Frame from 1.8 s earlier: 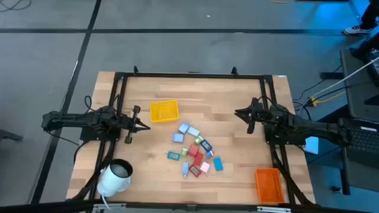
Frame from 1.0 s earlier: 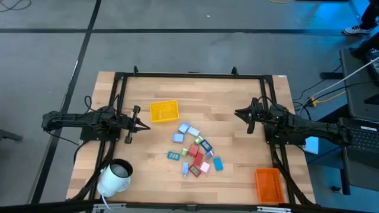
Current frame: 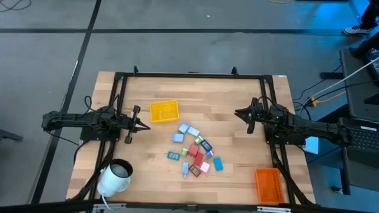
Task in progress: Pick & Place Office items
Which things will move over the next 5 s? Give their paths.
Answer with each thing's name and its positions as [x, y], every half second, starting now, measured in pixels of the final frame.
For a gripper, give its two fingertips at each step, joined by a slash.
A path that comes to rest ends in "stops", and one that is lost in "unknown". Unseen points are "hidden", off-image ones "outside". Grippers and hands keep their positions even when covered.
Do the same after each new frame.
robot's left gripper: [151, 129]/[151, 129] [151, 126]/[151, 126] [113, 136]/[113, 136] [140, 124]/[140, 124] [174, 118]/[174, 118] [179, 125]/[179, 125] [180, 106]/[180, 106] [177, 114]/[178, 122] [177, 123]/[176, 132] [174, 129]/[173, 139] [173, 135]/[171, 147]
robot's right gripper: [234, 113]/[235, 111] [237, 107]/[237, 105] [253, 142]/[250, 139] [255, 150]/[252, 146] [229, 147]/[228, 143] [229, 141]/[228, 137] [226, 129]/[227, 125] [221, 139]/[222, 134] [221, 154]/[222, 144] [215, 159]/[213, 150] [210, 162]/[207, 154]

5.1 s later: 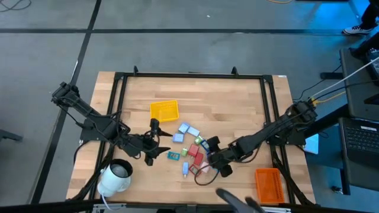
small purple sharpener: [209, 154] hidden hidden hidden hidden hidden hidden [167, 110] [164, 108] [161, 109] [159, 110]
robot's left gripper: [172, 136]/[170, 147] [172, 139]/[170, 151] [171, 141]/[168, 153] [171, 140]/[168, 152] [170, 138]/[169, 149] [155, 105]/[162, 113] [135, 79]/[145, 88] [132, 78]/[142, 88] [132, 81]/[142, 91] [135, 89]/[144, 99] [138, 97]/[147, 107]
robot's right gripper: [211, 162]/[207, 154] [209, 160]/[206, 151] [209, 159]/[206, 150] [210, 159]/[208, 153] [203, 156]/[202, 150] [180, 138]/[180, 132] [171, 117]/[171, 111] [163, 113]/[163, 107] [164, 108]/[165, 100] [172, 134]/[171, 126] [176, 142]/[175, 133]

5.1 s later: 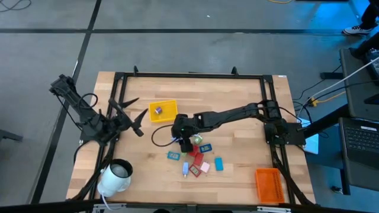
periwinkle blue sharpener: [178, 138] [178, 138] hidden hidden hidden [169, 108] [167, 107] [166, 107] [164, 115] stops
robot's right gripper: [175, 142]/[175, 134] [176, 144]/[175, 133] [177, 143]/[177, 132] [177, 143]/[177, 133] [175, 139]/[175, 131] [166, 113]/[168, 104] [166, 111]/[167, 103] [165, 110]/[167, 101] [174, 115]/[175, 106] [187, 132]/[184, 122] [186, 134]/[180, 126]

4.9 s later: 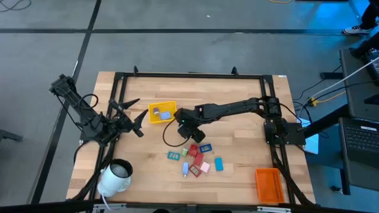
robot's right gripper: [185, 134]/[179, 126] [188, 134]/[183, 127] [186, 131]/[181, 123] [185, 132]/[180, 124] [184, 132]/[179, 125] [184, 128]/[179, 120] [184, 127]/[180, 120] [183, 131]/[182, 127] [162, 125]/[161, 120] [162, 109]/[162, 104] [162, 110]/[162, 105]

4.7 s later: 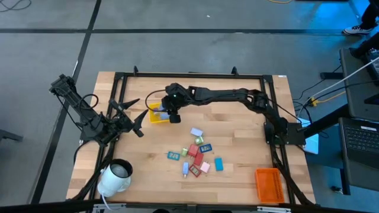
small green sharpener: [199, 140] [199, 140] [199, 140] hidden [199, 140] [199, 140] [199, 140] [199, 140] [197, 139] [182, 123] [171, 108]
robot's left gripper: [140, 99]/[148, 109] [140, 99]/[148, 109] [141, 102]/[149, 112] [143, 112]/[150, 122] [147, 116]/[154, 125] stops
robot's right gripper: [162, 110]/[161, 104] [163, 111]/[163, 105] [188, 134]/[186, 129] [196, 144]/[195, 138] [205, 146]/[204, 140] [201, 140]/[199, 132] [201, 146]/[198, 137] [199, 145]/[197, 137] [197, 143]/[196, 138] [179, 121]/[178, 115] [167, 112]/[167, 106]

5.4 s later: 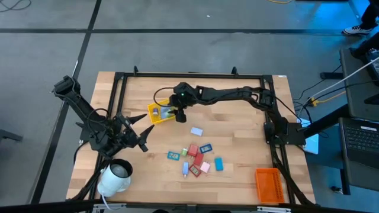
small green sharpener: [184, 152] [184, 152] hidden hidden hidden hidden hidden hidden [162, 109] hidden hidden
robot's right gripper: [168, 112]/[168, 105] [174, 143]/[172, 135] [185, 154]/[182, 146] [187, 156]/[184, 148] [184, 157]/[181, 149] [182, 155]/[179, 147] [167, 124]/[165, 115] [163, 112]/[162, 104] [163, 111]/[163, 103] [163, 114]/[161, 104] [171, 117]/[170, 105]

